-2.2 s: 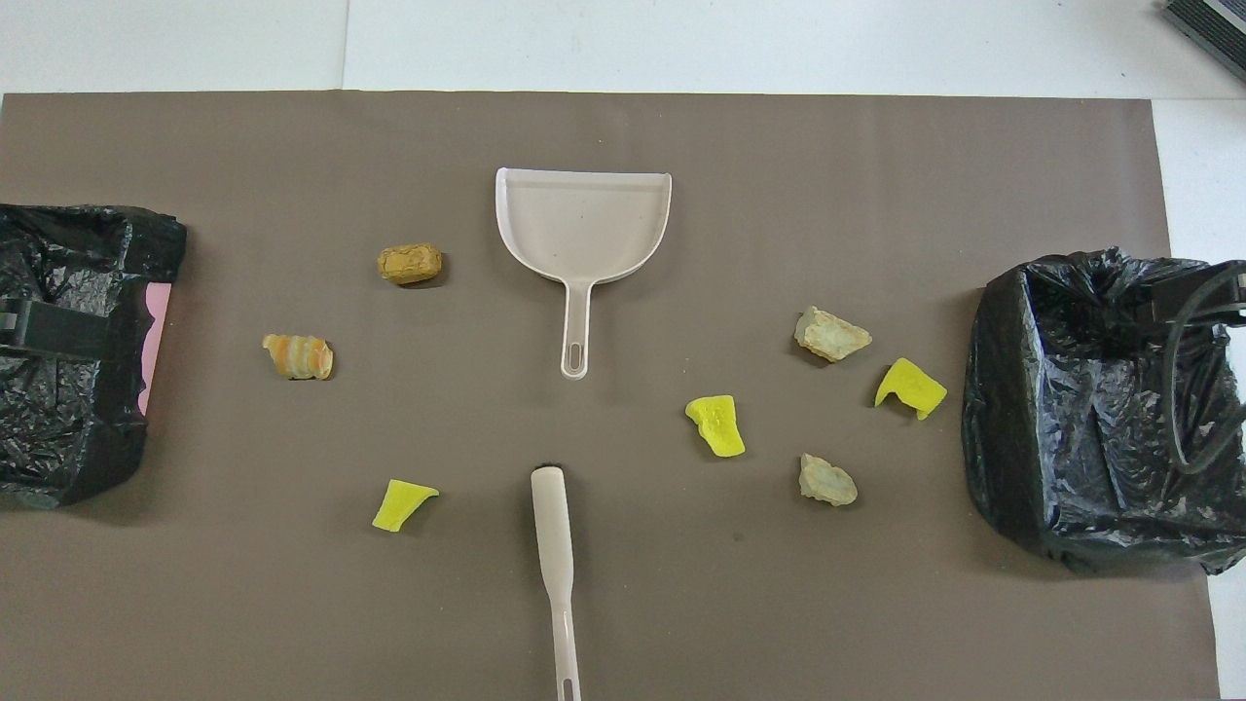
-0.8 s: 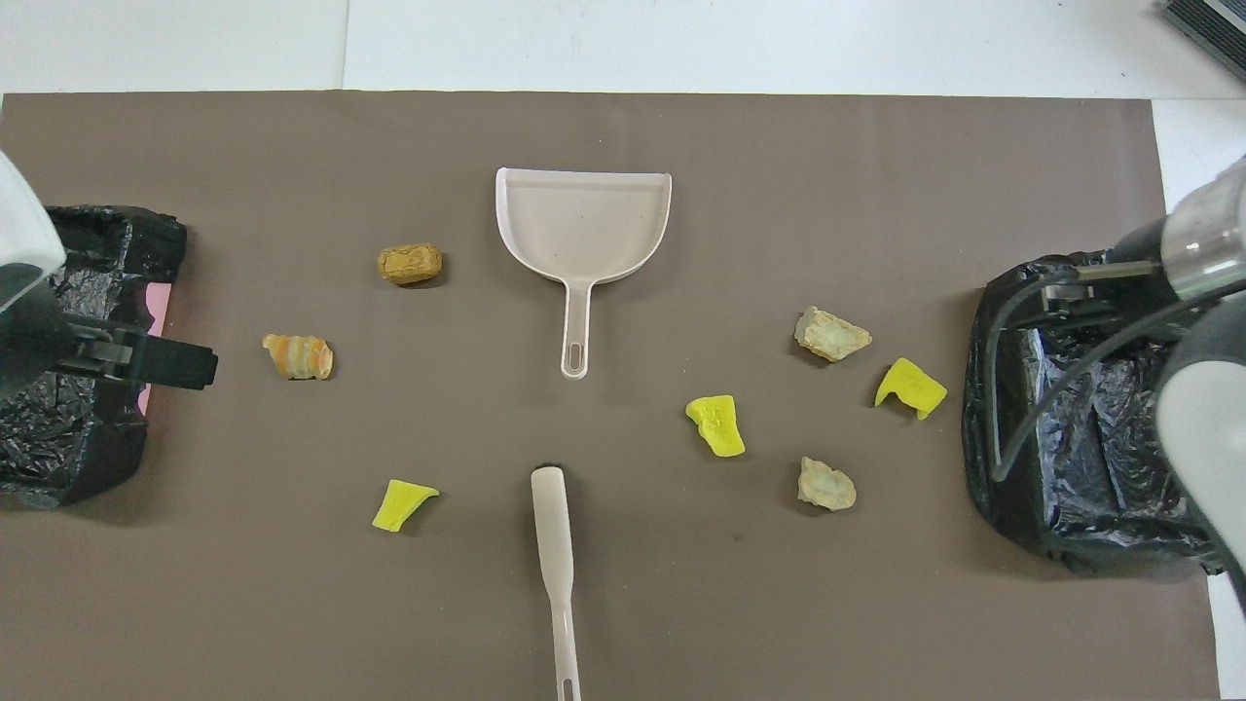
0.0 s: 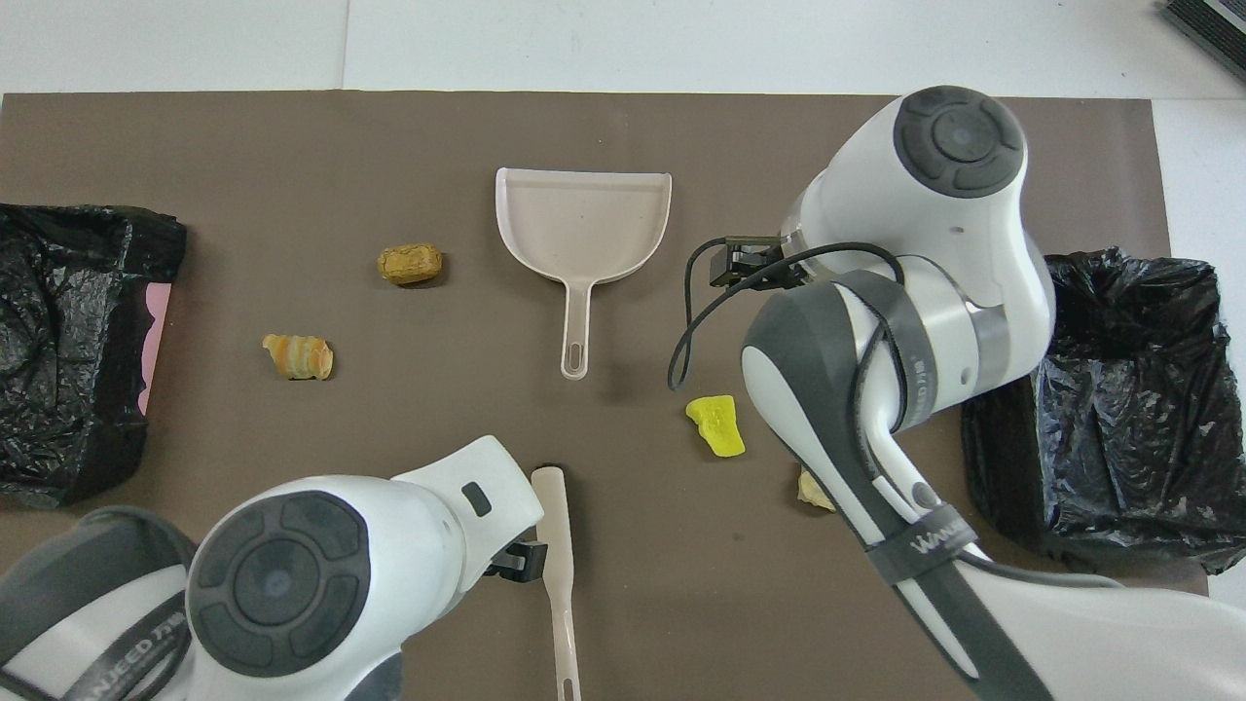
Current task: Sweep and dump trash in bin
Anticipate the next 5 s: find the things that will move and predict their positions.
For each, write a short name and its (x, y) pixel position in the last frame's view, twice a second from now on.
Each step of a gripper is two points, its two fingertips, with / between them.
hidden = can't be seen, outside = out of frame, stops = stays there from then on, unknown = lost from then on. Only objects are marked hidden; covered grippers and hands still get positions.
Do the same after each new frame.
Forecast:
beige dustpan: (582, 241) (582, 241) (582, 241) (600, 241) (616, 233) (641, 212) (656, 215) (644, 272) (643, 351) (624, 386) (610, 401)
beige hand brush: (557, 574) (557, 574) (557, 574) (557, 574) (561, 566) (525, 517) (435, 424) (338, 316) (322, 268) (304, 255) (331, 263)
robot's left gripper: (512, 547)/(418, 530) (596, 626)/(514, 610) (603, 664)/(528, 650) (592, 655)/(539, 646) (571, 649)/(550, 645) (547, 610)/(525, 608) (427, 487)/(403, 487) (337, 379)/(314, 378) (307, 319)/(285, 316) (314, 324)/(294, 317) (328, 351)/(313, 338)
robot's right gripper: (815, 291)/(733, 285) (685, 299)/(610, 282) (623, 331)/(554, 313) (609, 330)/(569, 320) (605, 322)/(581, 317) (641, 293)/(615, 292) (702, 292)/(676, 300) (739, 306)/(724, 327) (754, 359)/(752, 385) (717, 388)/(717, 414) (723, 391)/(722, 416)

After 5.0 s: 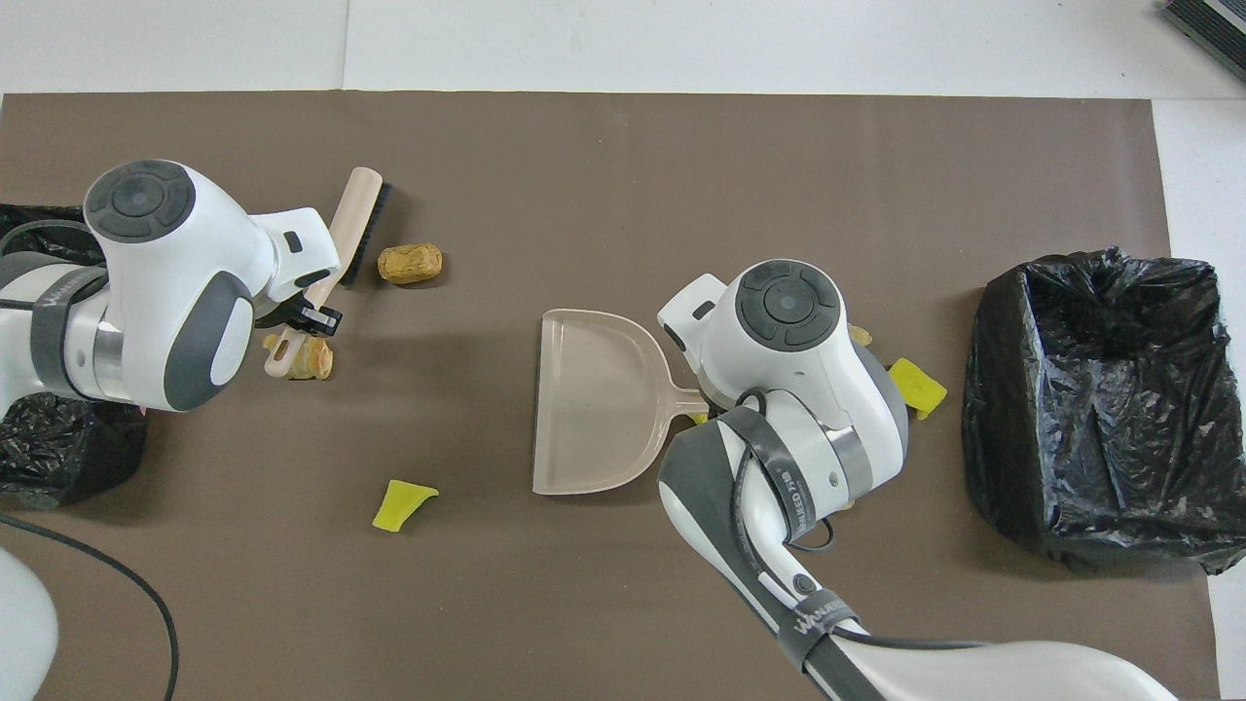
beige dustpan: (609, 401) (615, 405) (615, 405) (615, 405) (615, 405) (615, 405) (615, 405) (615, 405) (615, 405) (613, 408) (597, 433)
beige hand brush: (331, 263) (408, 340) (454, 372) (435, 379) (344, 368) (234, 354) (327, 387) (437, 424) (531, 439) (491, 465) (383, 539)
brown nugget: (411, 263) (503, 367) (581, 428) (615, 454) (615, 454) (615, 454) (615, 454) (615, 454) (615, 454) (613, 456) (601, 481)
orange striped pastry piece: (298, 356) hidden (298, 356) hidden hidden (298, 356) (381, 373) (480, 394) (578, 419) (580, 417) (564, 444)
robot's left gripper: (329, 351)/(313, 339) (387, 414)/(372, 400) (461, 457)/(444, 446) (384, 436)/(362, 432) (260, 416)/(236, 416) (227, 449)/(203, 451) (296, 460)/(274, 461) (448, 485)/(427, 486) (548, 502)/(527, 503) (499, 532)/(477, 535) (397, 605)/(373, 614)
robot's right gripper: (723, 391)/(722, 416) (723, 392)/(723, 417) (723, 393)/(723, 417) (723, 393)/(723, 418) (723, 393)/(723, 418) (723, 393)/(723, 418) (723, 393)/(723, 418) (723, 393)/(723, 418) (724, 394)/(723, 418) (721, 395)/(721, 420) (703, 409)/(706, 434)

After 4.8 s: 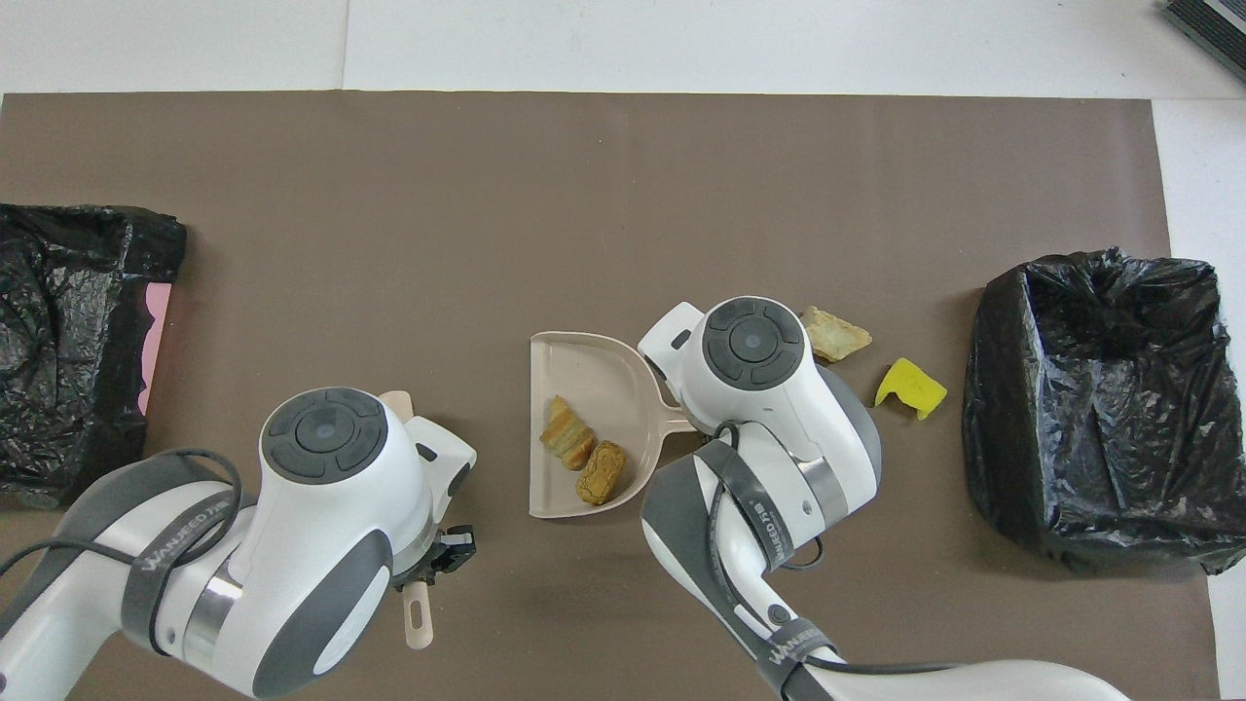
beige dustpan: (602, 423) (592, 447) (590, 452) (590, 452) (590, 452) (592, 452) (592, 452) (619, 423) (684, 362) (700, 352) (826, 308)
beige hand brush: (407, 508) (352, 580) (387, 555) (416, 509) (480, 479) (526, 469) (482, 460) (479, 480) (523, 552) (539, 573) (549, 600)
brown nugget: (602, 471) (600, 494) (600, 498) (600, 498) (603, 498) (613, 500) (613, 500) (635, 473) (698, 418) (711, 410) (834, 370)
orange striped pastry piece: (567, 432) (561, 459) (561, 463) (561, 463) (568, 465) (592, 454) (592, 452) (616, 426) (680, 369) (694, 359) (813, 318)
yellow wedge-shaped sponge scrap: hidden (403, 504) (414, 495) (454, 468) (516, 452) (557, 430) (544, 427) (569, 395) (633, 334) (649, 320) (772, 277)
robot's left gripper: (423, 576)/(399, 582) (377, 631)/(354, 643) (429, 599)/(410, 613) (488, 537)/(469, 547) (542, 534)/(522, 540) (554, 523)/(534, 529) (505, 520)/(484, 524) (495, 544)/(473, 547) (540, 631)/(518, 633) (563, 673)/(542, 675) (567, 678)/(533, 681)
robot's right gripper: (707, 405)/(708, 430) (698, 419)/(701, 444) (698, 421)/(701, 446) (698, 421)/(701, 446) (698, 421)/(701, 446) (702, 422)/(705, 447) (702, 422)/(705, 447) (726, 400)/(727, 426) (803, 347)/(803, 374) (893, 316)/(893, 343) (1042, 285)/(1042, 314)

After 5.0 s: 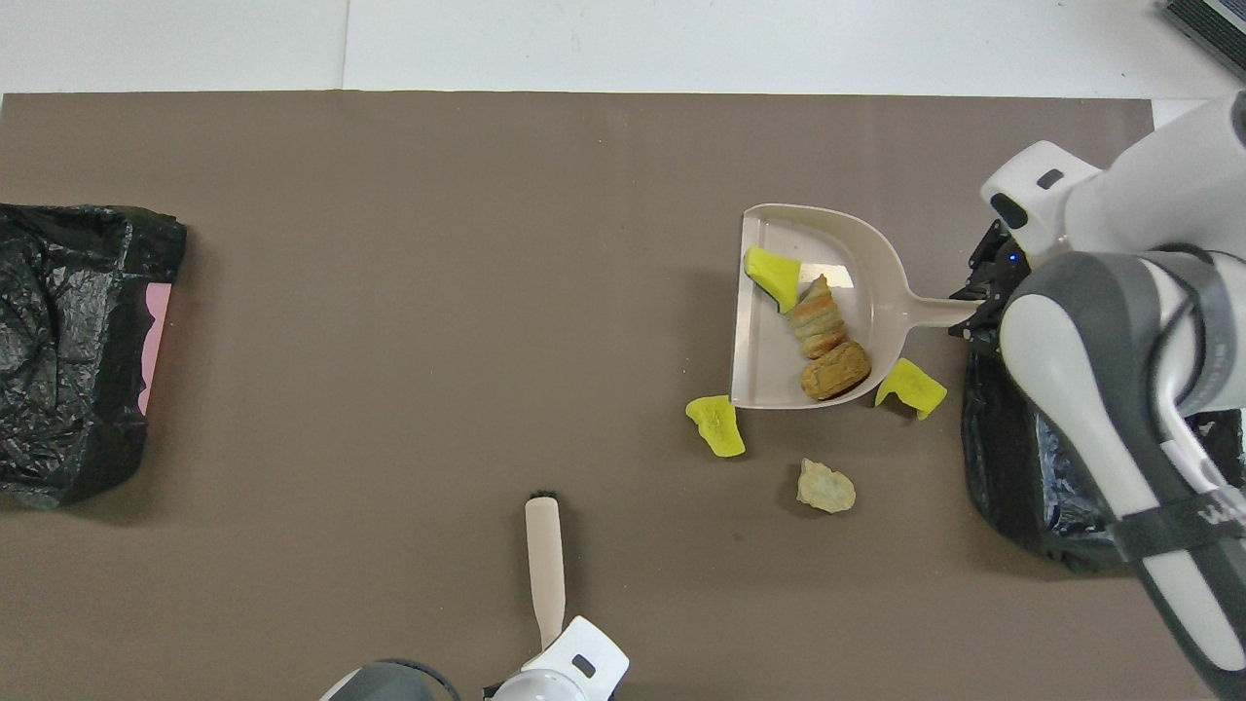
beige dustpan: (827, 308) (919, 304) (1179, 383) (1207, 403) (1217, 418) (1239, 420) (1147, 397) (1007, 364) (872, 335) (734, 305) (662, 292)
brown nugget: (835, 370) (928, 368) (1210, 444) (1214, 470) (1126, 485) (1106, 497) stops
orange striped pastry piece: (814, 317) (905, 313) (1177, 389) (1201, 411) (1147, 430) (1111, 436) hidden hidden hidden (1100, 438) (1100, 438)
yellow wedge-shaped sponge scrap: (773, 276) (865, 269) (1139, 349) (1164, 371) (1141, 380) (1132, 381) hidden hidden hidden (1129, 382) (1129, 382)
robot's left gripper: (567, 678)/(533, 681) (586, 609)/(507, 610) (504, 463)/(413, 456) (302, 392)/(193, 378) (186, 367)/(68, 353) (157, 330)/(40, 323) (134, 322)/(15, 318) (124, 324)/(4, 320) stops
robot's right gripper: (1044, 285)/(1043, 314) (1230, 312)/(1233, 342) outside outside outside outside outside (1162, 344)/(1162, 376) (963, 360)/(953, 386) (819, 368)/(798, 386) (700, 382)/(674, 386)

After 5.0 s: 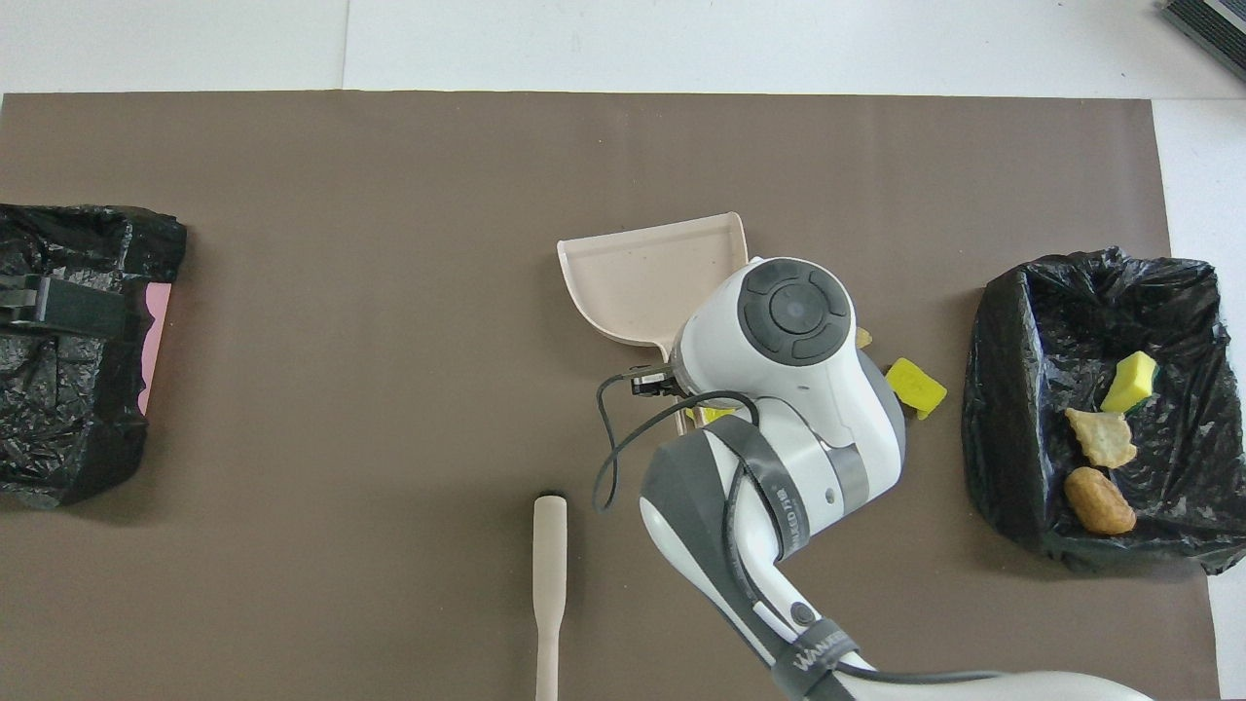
beige dustpan: (662, 292) (632, 292) (607, 278) (606, 278) (605, 278) (605, 278) (605, 278) (605, 278) (605, 278) (597, 278) (555, 277)
beige hand brush: (549, 600) (549, 600) (549, 600) (549, 600) (549, 600) (549, 600) (549, 600) (549, 600) (554, 597) (568, 575) (661, 504)
robot's left gripper: (124, 325)/(4, 321) (129, 331)/(8, 326) (121, 330)/outside (147, 322)/(25, 320) (412, 332)/(316, 327) (552, 348)/(471, 345) (612, 360)/(539, 359) (628, 362)/(557, 363) (610, 363)/(577, 364) (593, 366)/(569, 365) (519, 364)/(497, 352)
robot's right gripper: (700, 382)/(673, 386) (619, 371)/(594, 369) (622, 372)/(550, 368) (617, 462)/(536, 463) (605, 560)/(526, 565) (606, 634)/(529, 637) (588, 659)/(521, 660) (575, 661)/(533, 661) (564, 659)/(544, 659) (591, 604)/(572, 600) (654, 569)/(632, 563)

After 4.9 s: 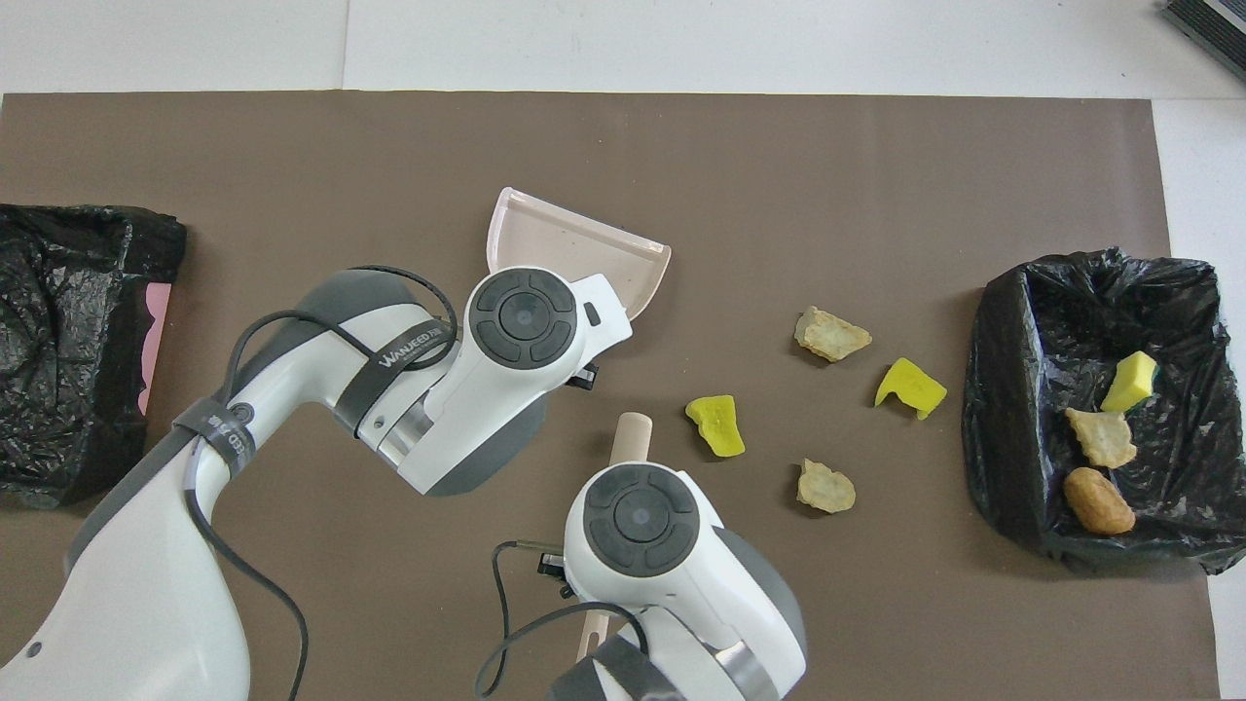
beige dustpan: (567, 269) (527, 299) (532, 358) (538, 397) stops
beige hand brush: (613, 526) (780, 450) (894, 434) (958, 423) (901, 424) (793, 435) (732, 452) (633, 475) (703, 472) (762, 473) (844, 512)
yellow oblong sponge scrap: (716, 425) (716, 425) (716, 425) (716, 425) (716, 425) (709, 427) (655, 441) (559, 455) stops
yellow arched sponge scrap: (911, 388) hidden hidden (904, 386) (856, 386) (756, 402) (690, 421) (585, 429) (625, 439) (652, 446) (652, 446)
pale angular food chunk: (831, 335) (831, 335) (831, 335) (831, 335) (803, 334) (726, 332) (711, 337) (701, 341) stops
robot's left gripper: (539, 366)/(516, 357) (437, 353)/(422, 333) (394, 371)/(390, 346) (429, 415)/(426, 390) (434, 422)/(431, 398) stops
robot's right gripper: (620, 583)/(599, 578) (785, 511)/(761, 507) (935, 466)/(910, 464) (987, 473)/(965, 472) (919, 463)/(899, 466) (832, 471)/(814, 478) (755, 498)/(737, 504) (636, 525)/(617, 528) (666, 515)/(645, 514) (790, 535)/(768, 531) (858, 603)/(836, 596)

